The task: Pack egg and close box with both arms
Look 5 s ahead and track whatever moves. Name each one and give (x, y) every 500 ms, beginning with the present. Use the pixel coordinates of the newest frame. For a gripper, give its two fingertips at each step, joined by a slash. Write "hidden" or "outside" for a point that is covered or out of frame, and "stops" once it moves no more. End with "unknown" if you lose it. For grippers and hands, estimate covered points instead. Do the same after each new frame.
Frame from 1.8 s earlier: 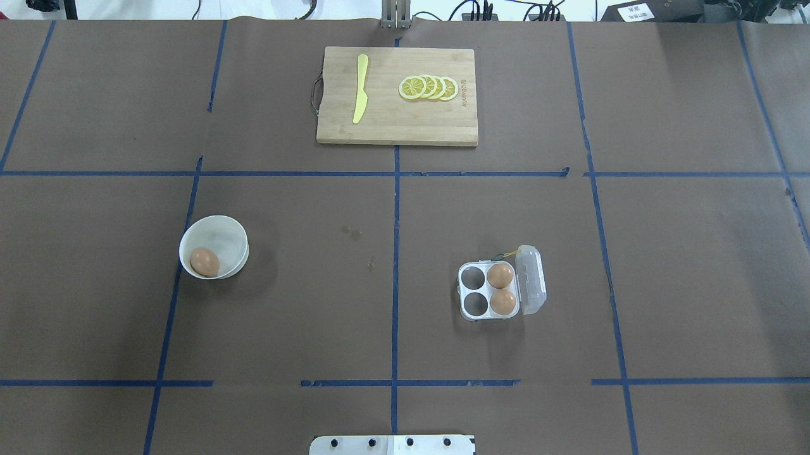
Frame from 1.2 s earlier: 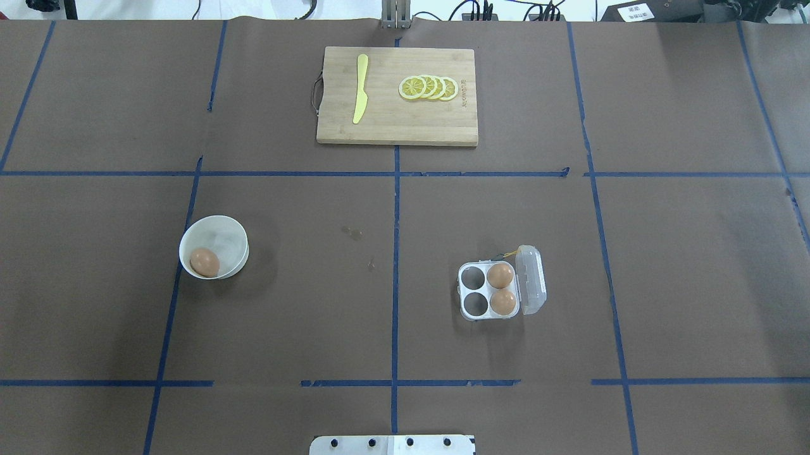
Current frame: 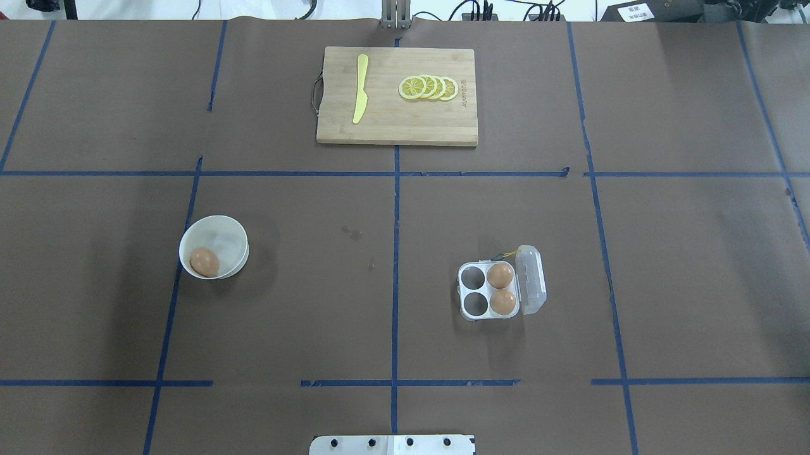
robot's left gripper: outside outside (72, 153)/(112, 162) (144, 199)/(187, 197) (189, 237)/(226, 230) (192, 247)/(229, 240) (193, 251)/(230, 244) (196, 257)/(233, 250) (200, 264)/(236, 258) (206, 270)/(242, 265) (211, 268)/(241, 265)

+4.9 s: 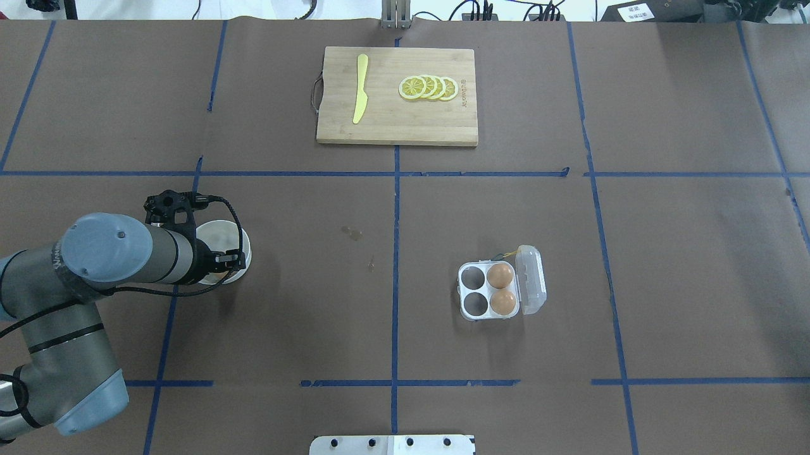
brown egg: (216, 268) (216, 261) (221, 231) (270, 209) (318, 187) (380, 215) (429, 264) (465, 283) (481, 287) (487, 292) (478, 301)
robot's left gripper: (210, 269)/(241, 265) (214, 266)/(238, 264) (207, 237)/(231, 237) (250, 199)/(274, 203) (324, 181)/(345, 191) (379, 210)/(395, 228) (431, 256)/(445, 280) (464, 274)/(476, 299) (481, 277)/(492, 302) (486, 281)/(497, 305) (486, 281)/(498, 307)

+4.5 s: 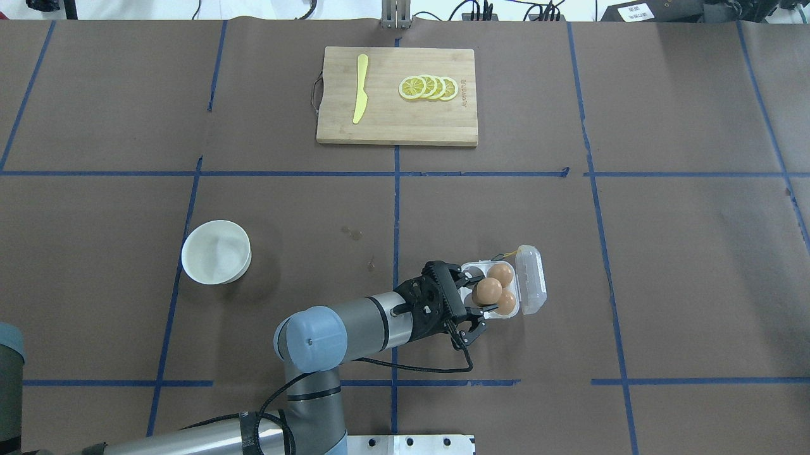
robot's left gripper: (486, 281)/(497, 305) (486, 281)/(498, 307) (485, 278)/(500, 312) (483, 268)/(510, 313) (472, 260)/(509, 290) (397, 202)/(440, 222) (244, 117)/(290, 137) (101, 88)/(152, 103) (15, 112)/(64, 124) outside outside

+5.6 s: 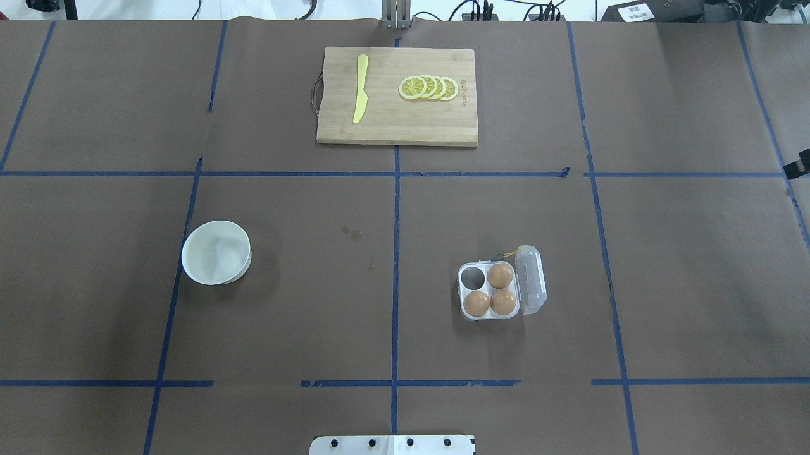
robot's right gripper: (794, 172)/outside (680, 210)/(725, 207) (588, 241)/(634, 241) (520, 264)/(566, 266) (504, 265)/(550, 266) (518, 252)/(565, 254) (572, 225)/(620, 224) (705, 205)/(753, 194) outside outside outside

